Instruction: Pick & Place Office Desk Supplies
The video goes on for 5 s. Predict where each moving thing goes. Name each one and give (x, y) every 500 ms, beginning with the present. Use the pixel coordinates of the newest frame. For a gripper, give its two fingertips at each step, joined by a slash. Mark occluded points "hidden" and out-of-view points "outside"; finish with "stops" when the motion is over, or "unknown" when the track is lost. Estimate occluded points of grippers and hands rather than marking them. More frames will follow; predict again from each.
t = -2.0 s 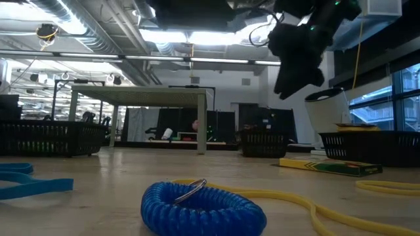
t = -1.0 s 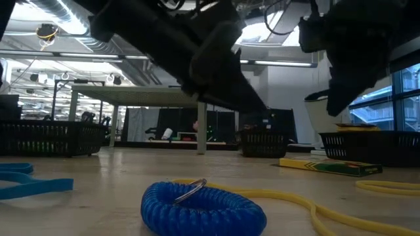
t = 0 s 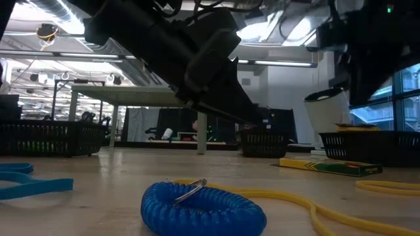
yellow and green crayon box: (329, 166) (329, 166) (329, 166) (329, 166) (329, 166) (329, 166) (329, 166) (332, 166) (334, 165) (337, 161) (338, 155)
robot's left gripper: (244, 121)/(257, 121) (243, 121)/(257, 121) (250, 129)/(262, 130) (258, 130)/(269, 133) (258, 131)/(269, 133) (259, 134)/(268, 137) (269, 133)/(280, 134) (282, 163)/(295, 169) (295, 162)/(309, 171) (297, 152)/(312, 160) (302, 146)/(317, 156)
robot's right gripper: (360, 107)/(353, 106) (335, 95)/(334, 112) (332, 124)/(342, 143) (325, 149)/(336, 161) (319, 135)/(330, 150) (311, 128)/(313, 138) (322, 153)/(324, 162) (324, 151)/(328, 162) (325, 152)/(329, 163) (326, 152)/(330, 163) (336, 150)/(338, 164)

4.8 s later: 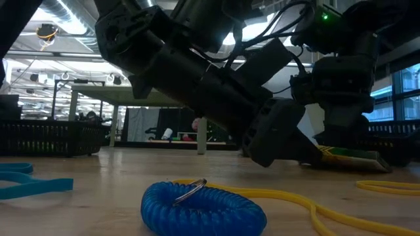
yellow and green crayon box: (340, 157) (336, 152) (335, 156) (337, 167) (337, 167) (338, 167) (341, 167) (343, 167) (345, 166) (345, 168) (348, 169)
robot's left gripper: (301, 145)/(316, 155) (294, 154)/(307, 167) (293, 152)/(306, 165) (289, 146)/(302, 160) (281, 160)/(288, 169) (283, 161)/(288, 170) (287, 162)/(291, 170) (291, 163)/(295, 170) (296, 165)/(300, 171) (294, 167)/(299, 173) (292, 167)/(297, 172)
robot's right gripper: (331, 151)/(334, 164) (335, 144)/(338, 161) (324, 110)/(329, 127) (337, 110)/(344, 128) (380, 104)/(399, 127) outside (397, 155)/outside (370, 155)/(403, 177) (357, 152)/(385, 174) (350, 144)/(374, 167) (362, 152)/(385, 173)

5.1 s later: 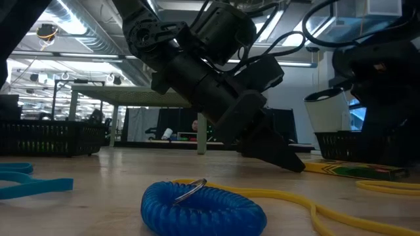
yellow and green crayon box: (349, 169) (355, 170) (356, 170) (353, 160) (351, 156) (352, 155) (353, 155) (349, 170) (351, 170) (353, 169) (358, 165)
robot's left gripper: (292, 166)/(297, 172) (293, 170)/(299, 176) (295, 166)/(302, 172) (298, 153)/(306, 156) (304, 133)/(312, 134) (302, 135)/(310, 137) (309, 125)/(317, 126) (290, 150)/(296, 154) (281, 164)/(289, 170) (292, 168)/(305, 175) (303, 152)/(319, 157)
robot's right gripper: (362, 152)/(384, 173) (351, 155)/(370, 177) (344, 151)/(363, 174) (344, 152)/(362, 175) (344, 150)/(362, 174) (345, 145)/(363, 170) (353, 147)/(370, 171) (365, 149)/(381, 171) (376, 155)/(394, 176) (380, 154)/(399, 177) (358, 151)/(375, 172)

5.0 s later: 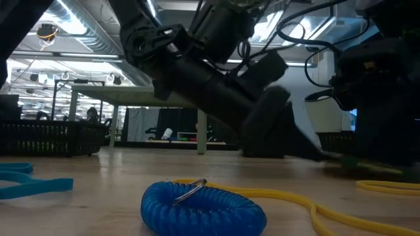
yellow and green crayon box: (358, 165) (361, 155) (234, 166) (165, 164) (138, 163) (138, 163) (138, 163) (139, 162) (187, 115) (231, 68) (254, 39)
robot's left gripper: (303, 152)/(319, 157) (311, 138)/(329, 140) (318, 107)/(336, 105) (266, 118)/(272, 121) (140, 143)/(125, 150) (139, 146)/(129, 149) (127, 163)/(119, 159) (130, 156)/(129, 155) (168, 91)/(168, 91) (214, 42)/(214, 42) (236, 3)/(236, 3)
robot's right gripper: (358, 151)/(375, 172) (351, 147)/(366, 168) (324, 120)/(333, 145) (319, 120)/(328, 145) (318, 120)/(327, 144) (319, 120)/(327, 145) (320, 119)/(327, 144) (320, 120)/(327, 144) (308, 102)/(310, 127) (277, 23)/(268, 57) (264, 4)/(254, 44)

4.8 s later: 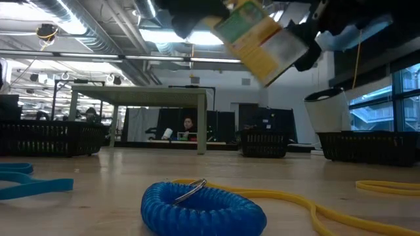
yellow and green crayon box: (257, 39) (251, 37) (248, 35) (255, 58) (329, 79) (343, 102) (357, 125) (371, 148) stops
robot's left gripper: (228, 17)/(228, 17) (237, 2)/(237, 1) (241, 2)/outside outside outside outside outside outside outside outside outside
robot's right gripper: outside/(257, 42) (264, 28)/(259, 54) (263, 37)/(262, 41) (266, 56)/(266, 58) (334, 69)/(334, 70) (367, 103)/(368, 103) (374, 109)/(376, 108) (398, 103)/(398, 103) outside outside outside

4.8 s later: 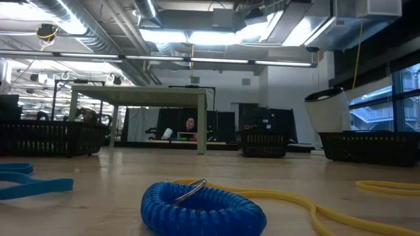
blue rubber band: hidden hidden hidden (282, 41) (264, 67) (253, 95) (253, 119) (255, 125) hidden hidden hidden
robot's left gripper: outside outside outside outside outside outside (194, 6)/outside (196, 14)/(199, 5) (196, 14)/(199, 5) (200, 29)/(203, 23) (198, 24)/(202, 14)
robot's right gripper: outside outside outside (265, 14)/(265, 14) (252, 50)/(252, 50) (251, 93)/(251, 93) (255, 117)/(256, 117) (252, 118)/(259, 119) (256, 85)/(264, 96) (319, 67)/(312, 88) outside/(418, 179)

